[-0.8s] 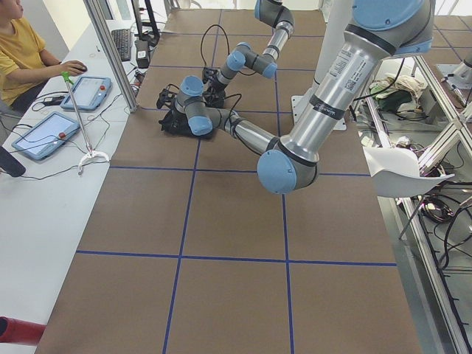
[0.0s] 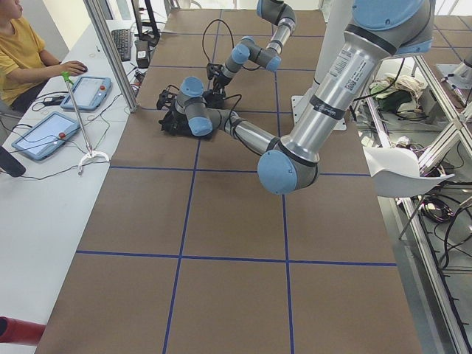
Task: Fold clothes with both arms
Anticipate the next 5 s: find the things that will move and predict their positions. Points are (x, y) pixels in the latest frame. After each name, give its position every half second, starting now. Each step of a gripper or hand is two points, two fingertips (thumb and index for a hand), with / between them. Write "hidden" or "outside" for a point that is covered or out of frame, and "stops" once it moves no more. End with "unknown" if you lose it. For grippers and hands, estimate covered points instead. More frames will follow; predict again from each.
hand on the left: (80, 66)/(87, 69) (79, 66)/(86, 69) (78, 66)/(86, 68) (78, 66)/(85, 68) (78, 66)/(84, 67) (57, 43)/(64, 45) (32, 15)/(40, 18) (22, 9)/(28, 11) (17, 8)/(23, 9) (16, 10)/(22, 9) (16, 12)/(21, 9)
robot's left gripper: (172, 133)/(179, 118) (172, 134)/(179, 119) (172, 134)/(179, 119) (172, 134)/(179, 119) (174, 135)/(181, 120) (182, 140)/(192, 126) (185, 149)/(195, 137) (174, 193)/(186, 177) (184, 232)/(198, 211) (200, 244)/(212, 220) (210, 242)/(221, 219)
robot's right gripper: (212, 96)/(212, 94) (203, 88)/(203, 88) (184, 83)/(184, 83) (181, 85)/(182, 81) (180, 81)/(181, 70) (192, 58)/(193, 48) (207, 39)/(206, 30) (226, 20)/(224, 12) (241, 10)/(239, 4) stops

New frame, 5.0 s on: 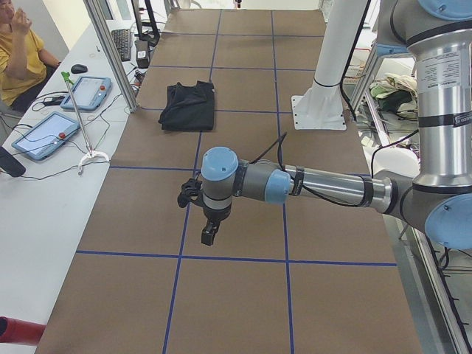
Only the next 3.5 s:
hand on the left: (15, 13)/(21, 9) (27, 20)/(32, 18) (31, 25)/(37, 24) (20, 24)/(26, 24) (15, 24)/(19, 21) (25, 31)/(28, 28) (44, 45)/(48, 45) (63, 59)/(68, 62)
hand on the right: outside outside outside (49, 55)/(53, 61) (47, 64)/(50, 71) (53, 67)/(57, 73) (69, 58)/(73, 63) (85, 50)/(89, 55)
robot's left gripper: (210, 242)/(221, 219) (218, 250)/(228, 226) (220, 252)/(230, 228) (220, 251)/(229, 227) (220, 251)/(229, 227) (220, 253)/(230, 229) stops

